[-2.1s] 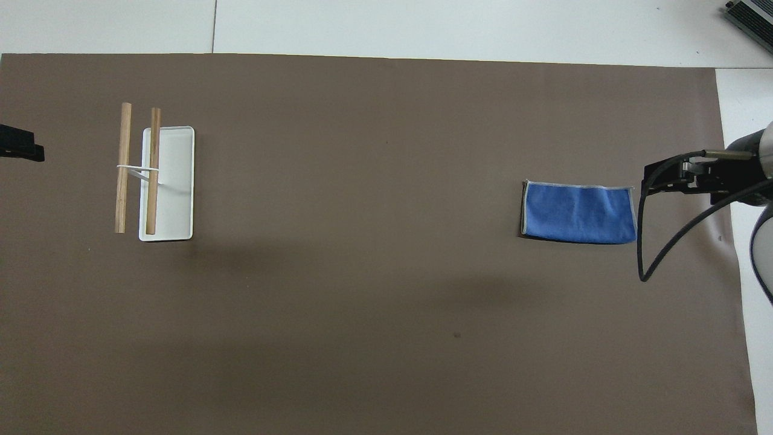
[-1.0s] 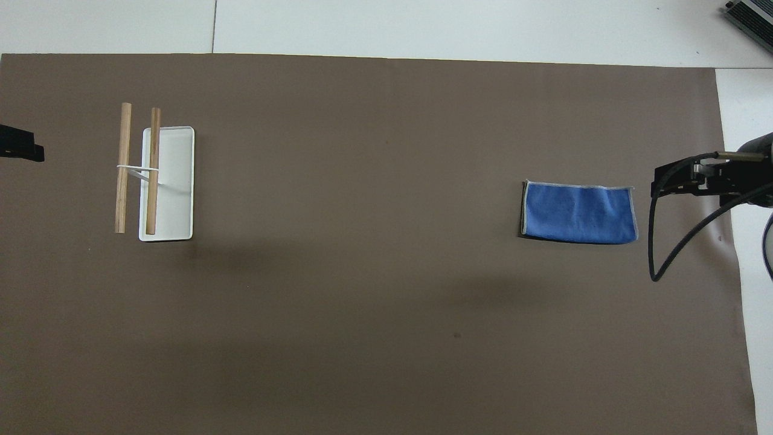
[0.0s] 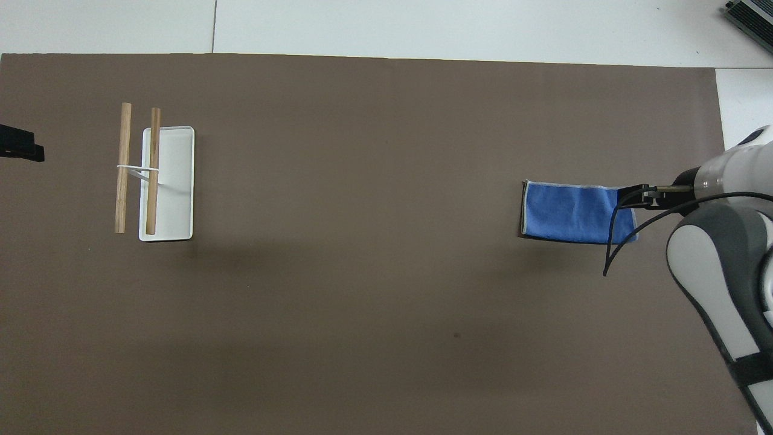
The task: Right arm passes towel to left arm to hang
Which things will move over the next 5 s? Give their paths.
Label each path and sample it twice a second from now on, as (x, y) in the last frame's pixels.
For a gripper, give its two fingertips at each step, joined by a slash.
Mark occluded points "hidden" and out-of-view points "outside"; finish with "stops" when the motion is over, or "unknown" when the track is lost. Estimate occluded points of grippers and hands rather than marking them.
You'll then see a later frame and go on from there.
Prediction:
blue towel: (580, 213) (580, 213) (580, 213) (580, 213) (580, 213) (579, 213) (559, 212) (529, 211) (490, 204) (393, 179) (338, 183)
robot's left gripper: (35, 153)/outside (35, 153)/outside (35, 153)/outside (35, 153)/outside (35, 153)/outside (35, 153)/outside (36, 153)/outside (41, 156)/outside (85, 136)/(42, 167) (174, 107)/(155, 159) (261, 118)/(253, 175)
robot's right gripper: (649, 210)/(601, 207) (623, 215)/(581, 212) (609, 218)/(568, 217) (606, 220)/(566, 219) (601, 219)/(561, 219) (594, 219)/(563, 220) (577, 219)/(574, 219) (531, 217)/(528, 216) (467, 198)/(464, 198) (397, 187)/(394, 185) (343, 185)/(341, 182)

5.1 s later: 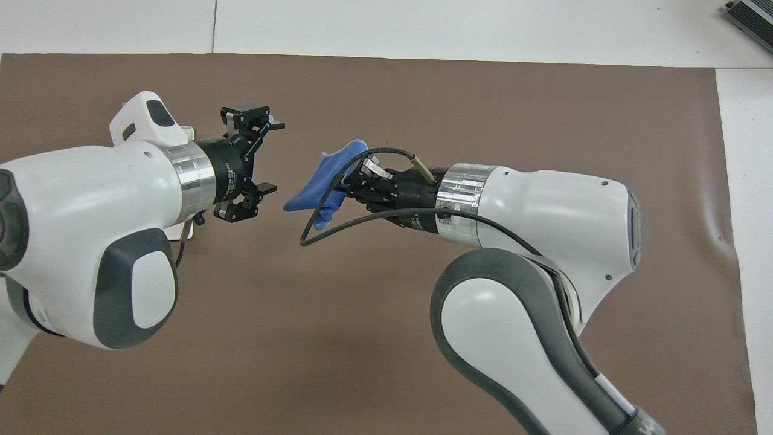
blue towel: (329, 184) (322, 186) (321, 186) (323, 177) (325, 166) (325, 166) (325, 166) (324, 166) (324, 165) (324, 164) (323, 182)
robot's left gripper: (272, 123)/(265, 180) (291, 133)/(285, 190) (281, 141)/(274, 197) (293, 159)/(280, 214) (291, 151)/(281, 208) (306, 150)/(299, 209) (304, 142)/(300, 197) (298, 141)/(289, 190) (294, 140)/(286, 188) (296, 154)/(291, 180) (287, 171)/(287, 172)
robot's right gripper: (338, 187)/(336, 184) (330, 190)/(327, 187) (330, 189)/(327, 186) (334, 172)/(331, 169) stops

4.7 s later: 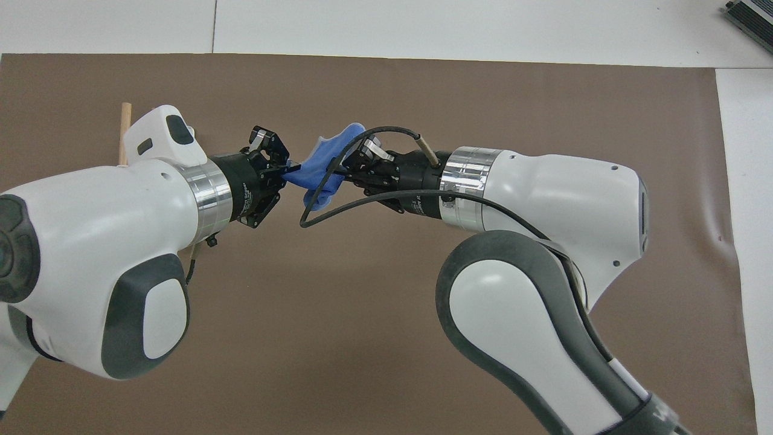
blue towel: (325, 164) (322, 192) (274, 201) (192, 192) (163, 185) (128, 167) (127, 165) (134, 166) (144, 166) stops
robot's left gripper: (292, 163)/(291, 169) (284, 176)/(284, 177) (221, 168)/(220, 169) (124, 163)/(124, 164) (79, 139)/(79, 140) (30, 131)/(30, 132) (52, 150)/(52, 151) (67, 163)/(67, 165) (64, 150)/(63, 180) (19, 120)/(17, 167) outside
robot's right gripper: (334, 171)/(332, 168) (344, 183)/(333, 169) (425, 213)/(392, 182) (527, 220)/(477, 201) (558, 214)/(504, 200) (590, 208)/(533, 199) (662, 201)/(598, 190) (696, 194)/(627, 181) (728, 197)/(657, 188) (731, 206)/(661, 198) (730, 210)/(660, 202)

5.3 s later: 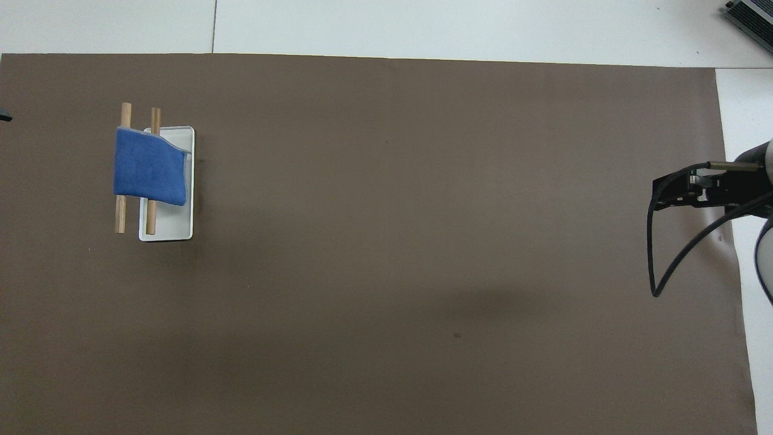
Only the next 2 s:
robot's left gripper: outside (4, 151)/outside outside (10, 181)/outside (21, 173)/outside

